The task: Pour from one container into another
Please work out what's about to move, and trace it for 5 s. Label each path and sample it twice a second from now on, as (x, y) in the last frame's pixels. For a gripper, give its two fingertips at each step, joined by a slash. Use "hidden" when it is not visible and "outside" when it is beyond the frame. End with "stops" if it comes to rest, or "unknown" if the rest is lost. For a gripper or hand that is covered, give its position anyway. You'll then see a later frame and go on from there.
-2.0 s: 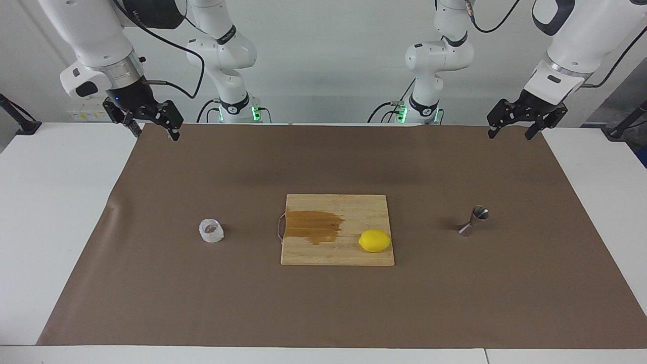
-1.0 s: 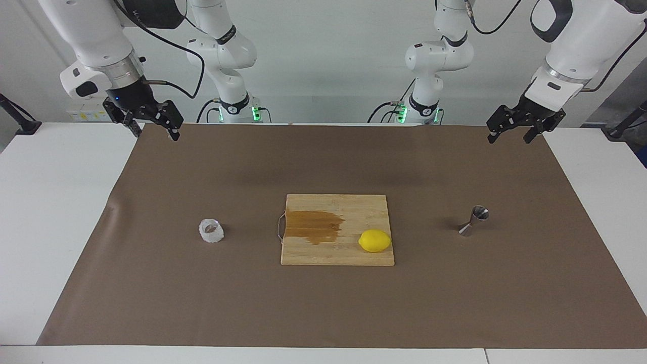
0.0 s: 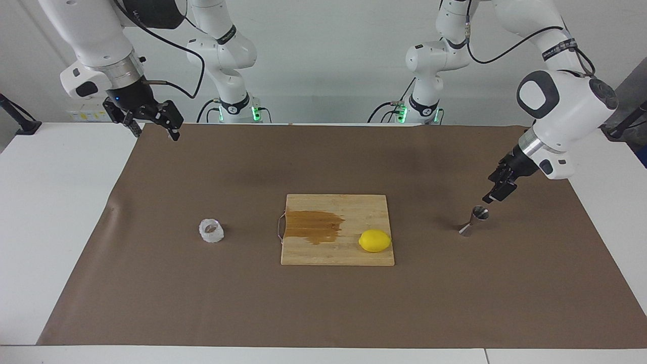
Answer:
robot's left gripper: (488, 200)/(492, 180) (508, 213)/(486, 192) (515, 215)/(485, 198) (506, 212)/(476, 199) (501, 214)/(471, 203) (497, 215)/(467, 205) (493, 217)/(466, 208) (490, 217)/(468, 210) stops

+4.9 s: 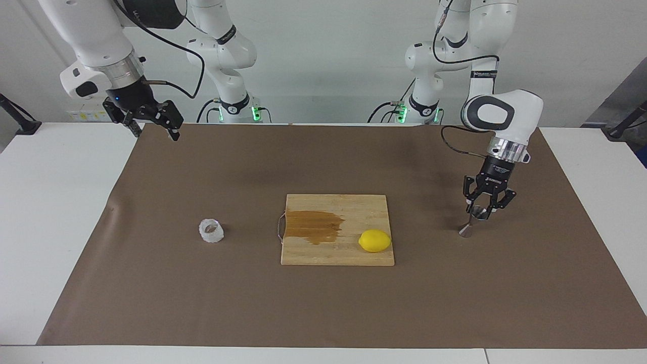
metal jigger: (473, 220) (472, 222) (471, 223) (461, 223) (438, 222) (404, 215) (372, 208) (345, 211) (323, 213) (313, 211) (311, 209)
robot's left gripper: (487, 217)/(471, 212) (487, 218)/(471, 213) (487, 219)/(471, 213) (476, 220)/(460, 213) (453, 219)/(437, 210) (419, 212)/(404, 202) (384, 203)/(368, 193) (356, 205)/(342, 195) (331, 209)/(319, 199) (322, 207)/(310, 197) (317, 206)/(306, 196)

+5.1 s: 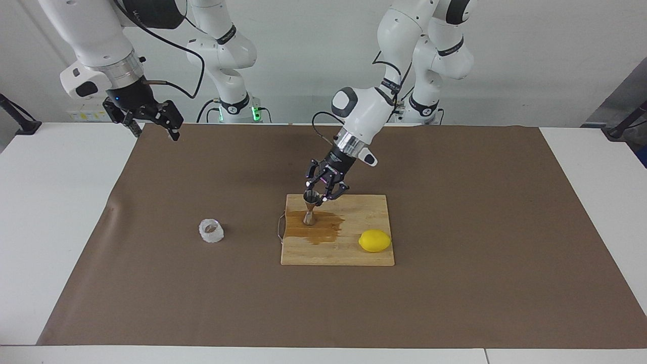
robot's left gripper: (317, 206)/(306, 196) (318, 206)/(307, 196) (317, 206)/(307, 197) (317, 207)/(306, 196) (321, 208)/(304, 192) (323, 207)/(303, 188) (337, 209)/(318, 187) (350, 207)/(340, 184) (371, 208)/(364, 186) (392, 209)/(391, 186) (445, 196)/(449, 175)

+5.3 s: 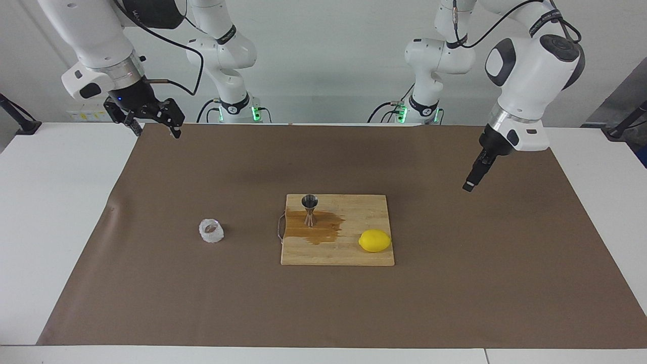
small translucent cup: (211, 231) (211, 231) (211, 231) (211, 231) (211, 231) (211, 231) (212, 230) (219, 227) (246, 215) (268, 206) (278, 202)
robot's left gripper: (468, 188)/(479, 170) (496, 181)/(520, 173) (514, 173)/(544, 169) (514, 159)/(547, 156) (498, 153)/(532, 151) (499, 149)/(533, 147) (499, 148)/(533, 147) stops
robot's right gripper: (141, 133)/(177, 135) (128, 161)/(165, 147) (153, 212)/(176, 187) (185, 227)/(199, 201) (205, 241)/(215, 215) (207, 243)/(217, 218) (214, 243)/(222, 222) (216, 242)/(221, 228) (251, 227)/(256, 213) (268, 220)/(271, 206) (282, 215)/(283, 202)

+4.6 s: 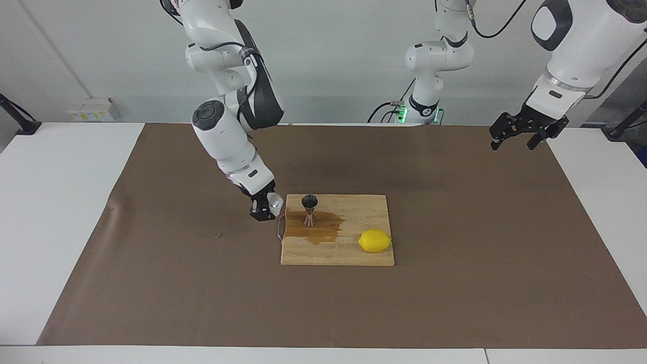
small translucent cup: (272, 204) (280, 202) (288, 199) (291, 201) (295, 202) (294, 202) (294, 202) (294, 202) (291, 201) (286, 200) (260, 205)
robot's right gripper: (272, 219)/(274, 205) (285, 214)/(286, 201) (291, 212)/(291, 200) (295, 215)/(294, 204) (298, 214)/(296, 204) (298, 213)/(295, 203) (297, 213)/(294, 203) (297, 213)/(294, 203) (296, 212)/(294, 201) (295, 210)/(295, 199) (262, 220)/(267, 207)

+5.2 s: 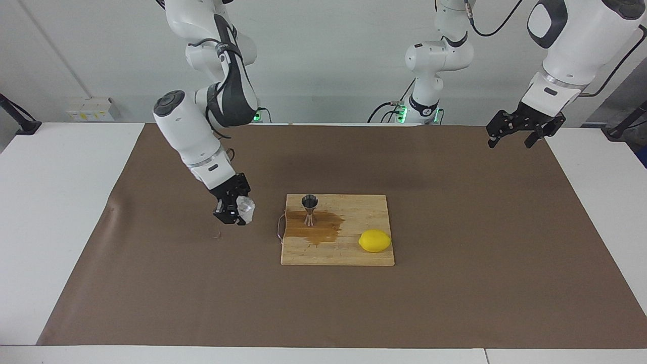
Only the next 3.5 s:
small translucent cup: (243, 209) (212, 222) (210, 230) stops
robot's right gripper: (242, 224)/(248, 211) (212, 236)/(220, 223) (213, 243)/(220, 231) (208, 243)/(223, 219) (197, 215)/(216, 190) (183, 187)/(211, 170) (172, 148)/(206, 142) (151, 141)/(186, 141)

